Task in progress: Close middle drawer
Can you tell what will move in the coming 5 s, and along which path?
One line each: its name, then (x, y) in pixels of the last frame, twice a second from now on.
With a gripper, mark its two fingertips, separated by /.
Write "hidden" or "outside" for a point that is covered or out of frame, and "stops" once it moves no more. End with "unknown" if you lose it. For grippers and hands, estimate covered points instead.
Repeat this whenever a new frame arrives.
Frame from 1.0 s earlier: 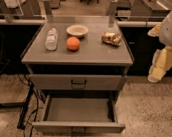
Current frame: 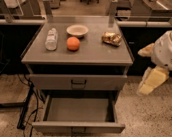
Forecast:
robot gripper: (138, 53)/(140, 94) (128, 80)/(129, 100) (123, 98)/(123, 104) (121, 100)/(122, 106) (121, 101)/(121, 108) (117, 110)/(116, 115) (113, 121)/(113, 125) (112, 123)/(113, 126) (111, 124)/(111, 127) (108, 125)/(108, 128) (107, 127)/(107, 130)

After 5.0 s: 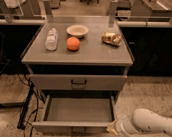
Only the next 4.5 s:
gray drawer with black handle: (79, 114) (79, 114) (79, 114) (79, 113) (79, 109) (79, 105) (80, 100) (80, 97) (80, 94) (80, 94)
robot gripper: (107, 127)/(107, 130) (106, 129)/(106, 131) (104, 130)/(104, 132) (104, 129)/(103, 134) (107, 122)/(101, 136) (106, 116)/(97, 135) (100, 112)/(95, 122) (96, 109)/(95, 113) (97, 108)/(94, 115) (99, 104)/(92, 120)

